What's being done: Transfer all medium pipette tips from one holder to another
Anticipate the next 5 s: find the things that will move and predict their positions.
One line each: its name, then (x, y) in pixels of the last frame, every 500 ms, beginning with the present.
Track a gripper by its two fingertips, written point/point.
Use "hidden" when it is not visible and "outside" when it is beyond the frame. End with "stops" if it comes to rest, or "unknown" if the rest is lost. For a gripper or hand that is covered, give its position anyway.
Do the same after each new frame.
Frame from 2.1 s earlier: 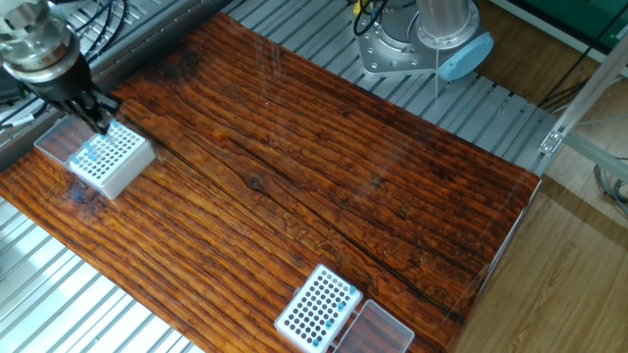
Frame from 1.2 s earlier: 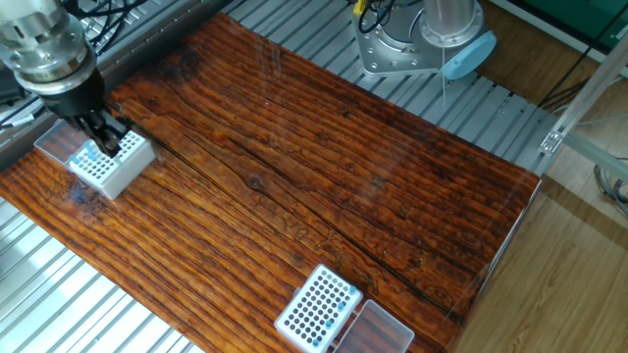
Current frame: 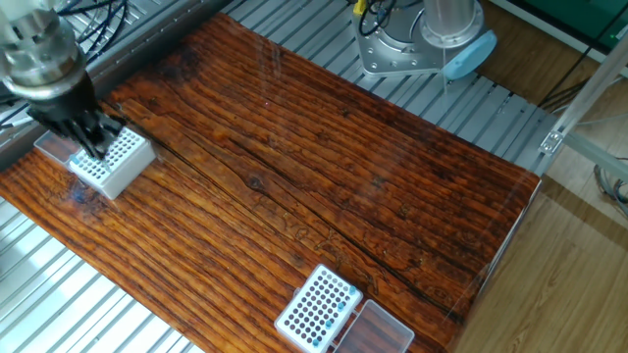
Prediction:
blue pipette tip: (104, 164) (185, 226) (213, 231) (224, 231) (289, 264) (313, 274) (332, 280) (330, 283) (328, 286) (327, 288) (325, 290)
gripper: (101, 153)/(100, 153) (166, 205)/(165, 205) (216, 220)/(216, 220) (225, 220)/(225, 219) (278, 247)/(277, 246) (327, 262)/(326, 262) (340, 269)/(339, 268) (340, 273)/(339, 273) (337, 276)/(336, 275) (334, 280)/(333, 280) (333, 281)/(332, 281)

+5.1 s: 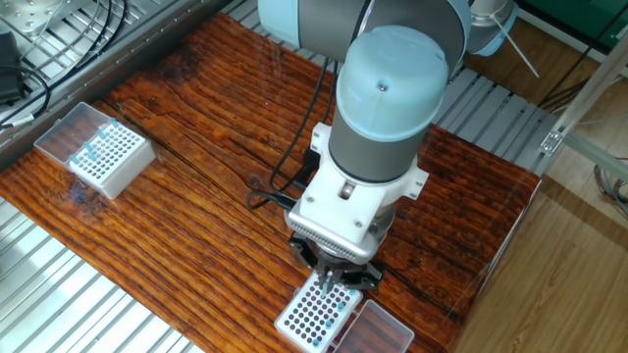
gripper: (332, 282)/(331, 281) (334, 283)/(328, 280) (348, 287)/(327, 277) (344, 283)/(326, 275) (306, 257)/(290, 252) (263, 233)/(244, 228) (252, 227)/(237, 220) (221, 217)/(206, 210) (166, 194)/(148, 187) (162, 188)/(143, 181) (155, 188)/(133, 176)

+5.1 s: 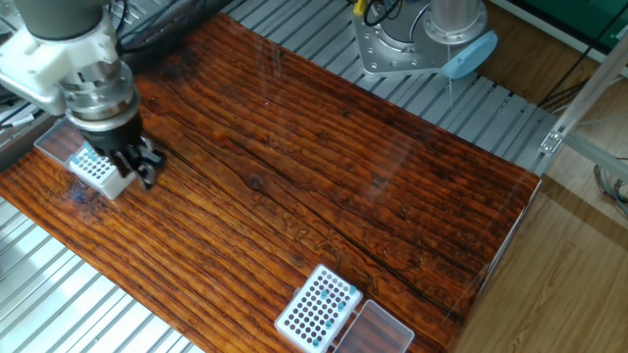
gripper: (151, 186)/(129, 174) (119, 170)/(96, 160) (105, 157)/(82, 150) (101, 154)/(80, 149) (102, 154)/(80, 148) (100, 156)/(80, 151) (101, 159)/(82, 154) (101, 158)/(85, 154) (99, 159)/(84, 155) stops

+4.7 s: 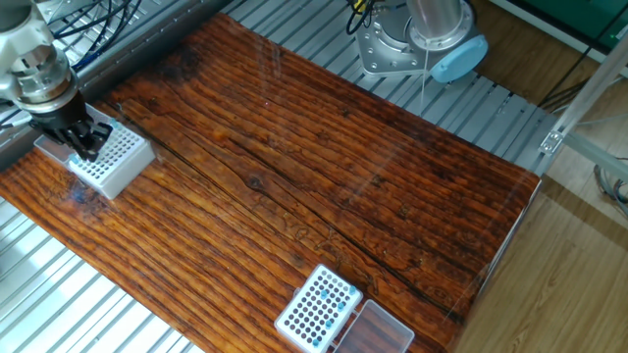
blue pipette tip: (90, 158) (90, 156) (90, 154) (89, 153) (88, 150) (96, 166) (104, 179) (122, 207) (141, 234) (177, 265) (240, 303)
gripper: (96, 159)/(88, 157) (95, 158)/(89, 157) (91, 153)/(86, 152) (87, 146)/(83, 145) (85, 140)/(81, 139) (94, 158)/(93, 157) (107, 174)/(106, 174) (109, 185)/(109, 185) (120, 207)/(119, 206) (177, 264)/(176, 263) (248, 298)/(247, 297)

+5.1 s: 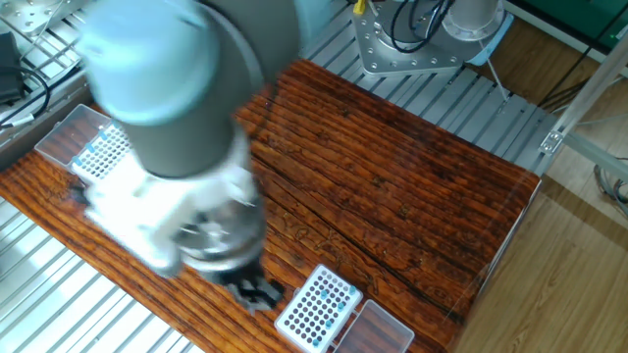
blue pipette tip: (252, 311) (253, 301) hidden hidden (311, 318) (312, 314) (311, 314) stops
gripper: (247, 298)/(246, 297) (256, 293)/(255, 293) (266, 292)/(265, 291) (312, 312)/(311, 312) (319, 311)/(318, 311) (316, 307)/(315, 307) (315, 307)/(314, 307) (315, 307)/(314, 306) (313, 309)/(312, 309) stops

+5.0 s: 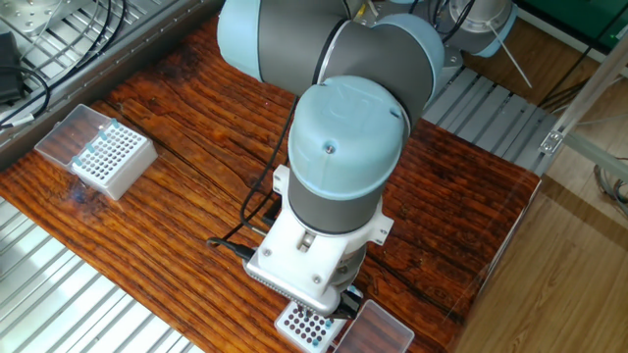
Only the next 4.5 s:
gripper: (315, 309)/(307, 305) (325, 312)/(305, 302) (323, 311)/(304, 302) (301, 298)/(283, 291) (269, 271)/(249, 265) (263, 260)/(248, 255) (256, 260)/(245, 255) (206, 232)/(194, 227) (179, 209)/(162, 205) (174, 209)/(161, 204)

